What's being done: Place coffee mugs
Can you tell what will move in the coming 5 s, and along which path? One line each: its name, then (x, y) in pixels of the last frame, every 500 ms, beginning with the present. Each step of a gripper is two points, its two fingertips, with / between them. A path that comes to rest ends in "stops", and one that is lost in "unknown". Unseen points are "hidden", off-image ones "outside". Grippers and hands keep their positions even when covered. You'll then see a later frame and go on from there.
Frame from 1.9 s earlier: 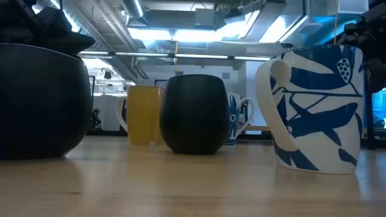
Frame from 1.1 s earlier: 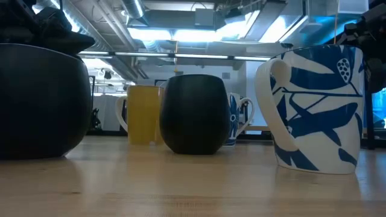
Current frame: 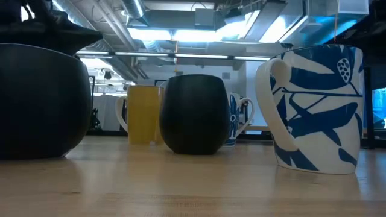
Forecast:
black rounded mug: hidden hidden hidden hidden hidden hidden hidden hidden hidden (285, 51) (256, 90)
robot's left gripper: (102, 40)/(102, 40) (104, 40)/(104, 40) outside outside outside outside outside stops
robot's right gripper: (341, 41)/(327, 44) (328, 35)/(318, 40) outside outside outside outside outside outside (374, 27)/(373, 27) (264, 50)/(264, 50) (254, 95)/(254, 95)

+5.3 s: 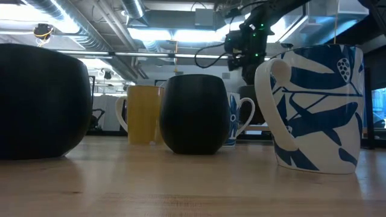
black rounded mug: (253, 105) (249, 106) (245, 106) (242, 107) (237, 107) (228, 107) (224, 108) hidden hidden hidden hidden
robot's right gripper: (249, 99)/(249, 99) (243, 99)/(242, 99) (247, 73)/(245, 73) (265, 91)/(265, 91) (252, 101)/(252, 101) (241, 94)/(241, 94) (229, 90)/(229, 90) (229, 95)/(229, 95) (228, 95)/(228, 95) (220, 62)/(219, 62) (230, 59)/(221, 58)

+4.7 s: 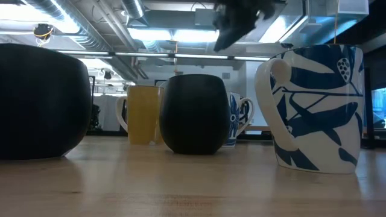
black rounded mug: (195, 115) (195, 115) (195, 115) (195, 115) (200, 113) (195, 95) (231, 47) (258, 57) (262, 92) (264, 104) (267, 107)
robot's right gripper: (222, 47)/(216, 49) (228, 56)/(217, 56) (221, 70)/(212, 69) (219, 84)/(203, 80) (221, 94)/(216, 93) (215, 77)/(214, 77) (249, 20)/(249, 20) (264, 42)/(264, 42) (267, 85)/(267, 85) (271, 94)/(271, 94) (270, 95)/(270, 95)

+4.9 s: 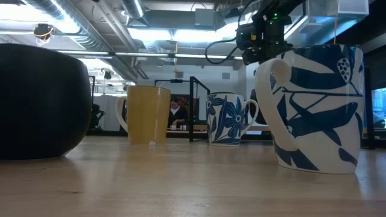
robot's right gripper: (272, 95)/(272, 95) (269, 94)/(269, 95) (267, 94)/(264, 95) (259, 83)/(256, 84) (260, 82)/(256, 81) (259, 84)/(255, 83) (263, 93)/(260, 91) (269, 98)/(265, 96) (270, 97)/(267, 95) (256, 69)/(254, 69) (251, 40)/(246, 40)

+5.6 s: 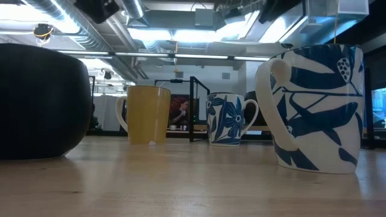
black rounded mug: (29, 101) (29, 101) (29, 101) (26, 96) (88, 95) (121, 92) (99, 101) (97, 109) (98, 110) stops
robot's left gripper: (101, 26)/(88, 13) (86, 68)/(70, 62) (75, 93)/(57, 90) (66, 106)/(64, 106) (117, 101)/(117, 101) (114, 102)/(115, 102) (100, 107)/(100, 106) (96, 106)/(97, 107) (102, 104)/(103, 105) (109, 98)/(107, 97) (110, 52)/(104, 47)
robot's right gripper: (268, 21)/(262, 22) (286, 37)/(275, 38) (286, 36)/(275, 38) (284, 34)/(273, 36) (257, 16)/(246, 20) (256, 24)/(246, 27) (256, 24)/(246, 27) (259, 23)/(247, 27) (225, 18)/(214, 22) (179, 22)/(167, 21) (180, 24)/(167, 21)

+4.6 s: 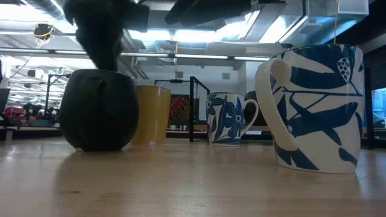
black rounded mug: (100, 110) (100, 110) (100, 110) (100, 110) (100, 110) (103, 110) (111, 111) (138, 107) (137, 96) (169, 34) (207, 23)
robot's left gripper: (115, 91)/(113, 90) (110, 41)/(103, 34) outside outside outside outside outside outside outside outside (113, 6)/outside
robot's right gripper: (179, 24)/(166, 21) (177, 28)/(164, 23) (138, 35)/(125, 23) (126, 75)/(107, 61) (132, 94)/(112, 79) (136, 114)/(114, 98) (139, 116)/(121, 102) (153, 122)/(152, 121) (157, 112)/(157, 112) (174, 30)/(173, 30) (214, 26)/(214, 26)

